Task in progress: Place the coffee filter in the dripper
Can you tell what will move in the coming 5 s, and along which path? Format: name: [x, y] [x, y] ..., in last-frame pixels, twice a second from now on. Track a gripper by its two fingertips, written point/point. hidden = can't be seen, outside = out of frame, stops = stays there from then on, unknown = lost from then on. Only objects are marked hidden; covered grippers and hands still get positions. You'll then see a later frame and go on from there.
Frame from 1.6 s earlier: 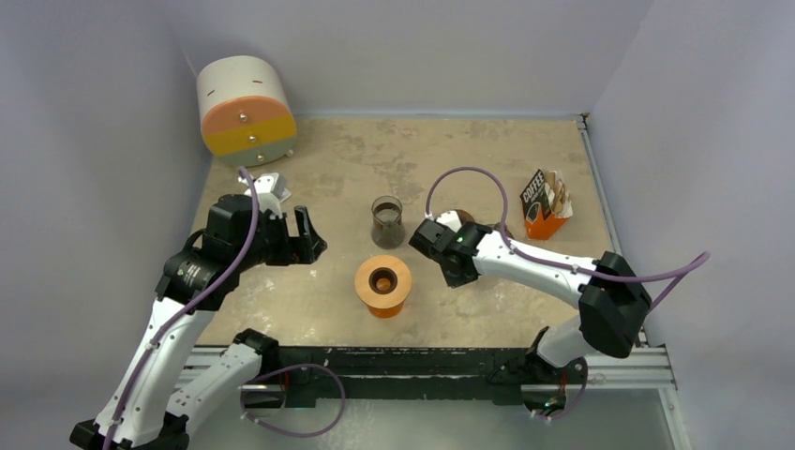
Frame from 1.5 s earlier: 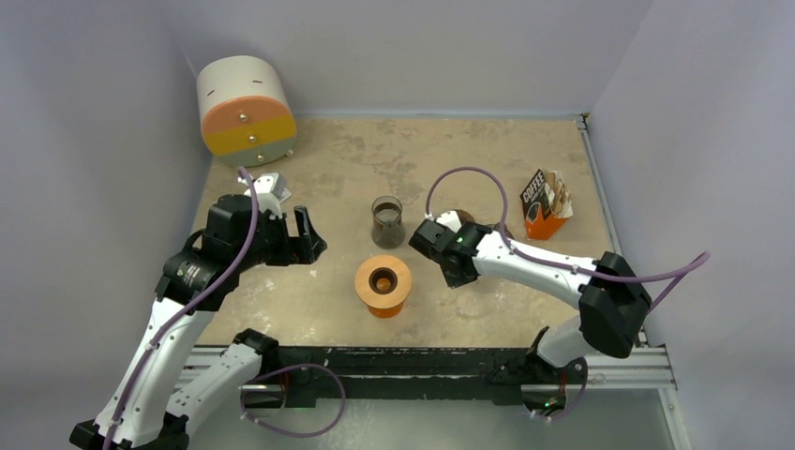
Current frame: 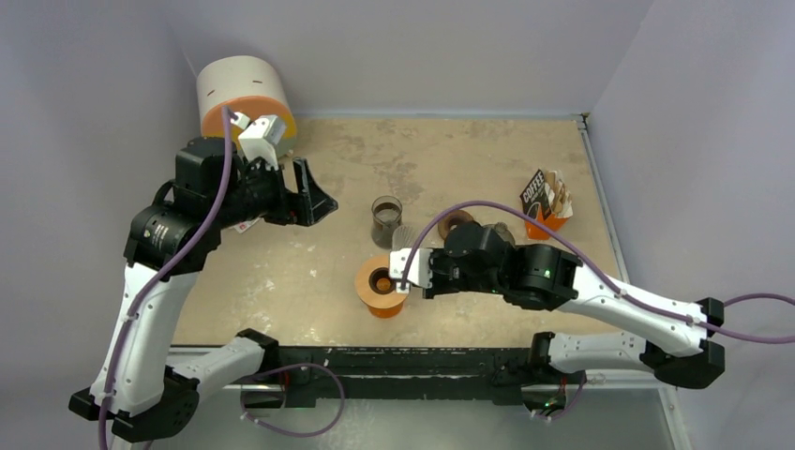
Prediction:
clear ribbed glass dripper: [409, 241] [396, 244] [384, 248] [372, 251] stops
robot's left gripper: [304, 199]/[335, 203] [326, 213]/[351, 217] [340, 238]/[359, 240] [338, 249]/[353, 251] [346, 250]/[354, 251] [353, 254]/[355, 254] [352, 254]/[353, 254] [351, 254]/[352, 254] [352, 252]/[354, 252] [356, 252]/[358, 252] [359, 255]/[360, 255]
robot's right gripper: [417, 267]/[417, 267] [393, 267]/[393, 267] [383, 270]/[383, 270] [386, 269]/[386, 269] [385, 270]/[385, 270] [385, 270]/[385, 270] [386, 272]/[379, 264] [400, 250]/[403, 214] [404, 239]/[420, 229] [394, 252]/[404, 250] [392, 250]/[397, 250]

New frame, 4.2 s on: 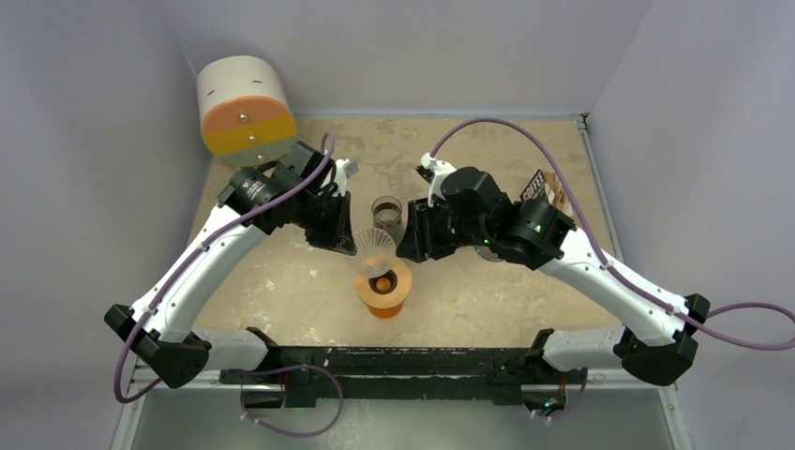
clear ribbed glass dripper: [373, 251] [375, 252] [376, 256] [378, 257] [378, 260] [380, 262] [383, 275] stops
robot's left gripper: [354, 251]/[355, 251] [358, 252]/[359, 252] [360, 257]/[361, 257] [360, 258]/[362, 258] [360, 258]/[362, 258] [363, 262]/[365, 262] [365, 269]/[366, 269] [366, 272]/[367, 272] stops
robot's right gripper: [398, 250]/[411, 246] [392, 249]/[401, 249] [394, 248]/[397, 248] [395, 250]/[397, 249] [396, 252]/[396, 252] [399, 254]/[399, 254] [401, 262]/[401, 262] [401, 265]/[401, 265] stops

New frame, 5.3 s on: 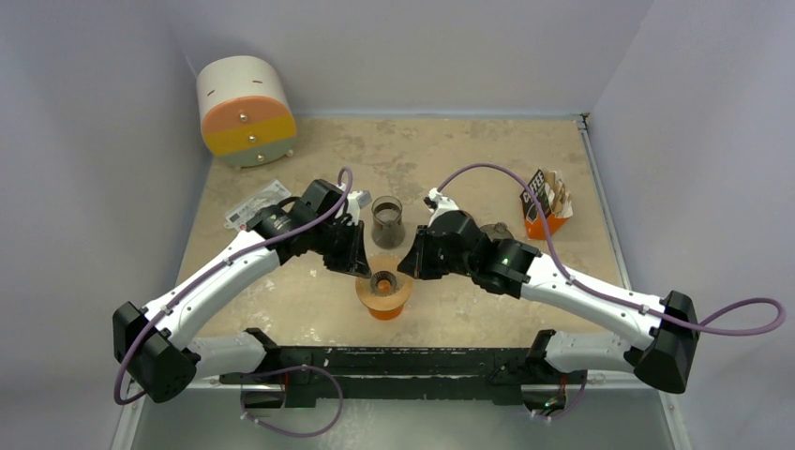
robot's left gripper: [369, 276]/[370, 276] [369, 276]/[371, 276] [369, 276]/[370, 276] [369, 279]/[372, 280] [365, 279]/[372, 280] [366, 271]/[377, 273] [358, 254]/[380, 260] [346, 233]/[375, 242] [321, 225]/[352, 235] [318, 230]/[349, 240] [317, 230]/[348, 241]
robot's right gripper: [400, 270]/[400, 270] [399, 270]/[399, 270] [401, 270]/[401, 270] [399, 277]/[402, 277] [400, 279]/[406, 279] [400, 276]/[415, 275] [414, 250]/[436, 246] [469, 206]/[495, 199] [515, 181]/[537, 177] [535, 185]/[551, 186] [545, 188]/[555, 190]

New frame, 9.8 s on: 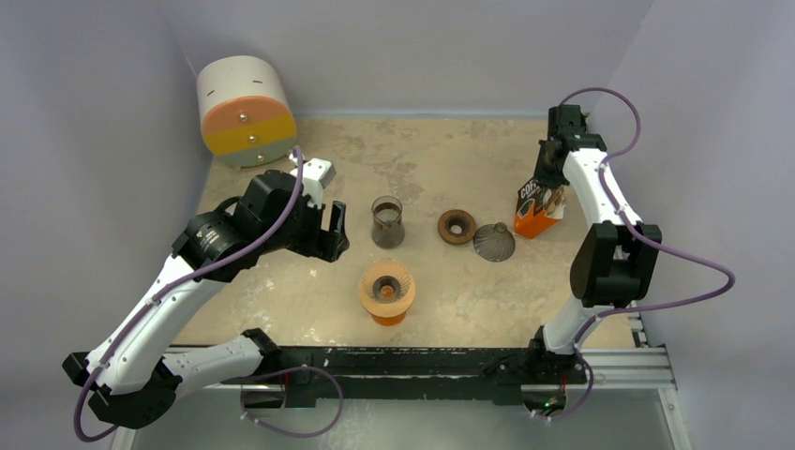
white paper coffee filter: hidden hidden hidden hidden hidden hidden hidden hidden [539, 179] [530, 171] [500, 158]
robot's right gripper: [544, 185]/[545, 186] [544, 185]/[545, 185] [546, 185]/[547, 185] [546, 184]/[547, 184] [545, 184]/[546, 184] [545, 183]/[546, 183] [542, 183]/[542, 183] [540, 176]/[540, 176] [539, 162]/[539, 162] [541, 144]/[541, 144] [510, 140]/[510, 140]

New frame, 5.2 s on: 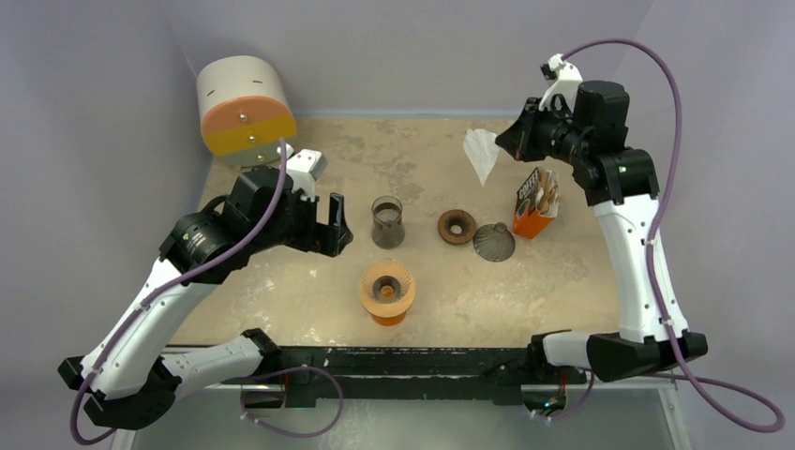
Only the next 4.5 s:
white paper coffee filter: [481, 153] [434, 180] [408, 224] [400, 234] [393, 243] [391, 243] [393, 235] stops
robot's left gripper: [312, 225]/[351, 236] [313, 210]/[352, 224] [307, 202]/[344, 221] [345, 207]/[372, 233] [370, 201]/[391, 227] [359, 207]/[380, 234] [356, 222]/[376, 248] [349, 219]/[371, 246] [346, 215]/[370, 241] [350, 212]/[374, 236]
robot's right gripper: [498, 138]/[498, 138] [457, 169]/[457, 169] [443, 208]/[443, 208] [430, 215]/[430, 215] [423, 220]/[423, 220] [421, 218]/[421, 218] stops

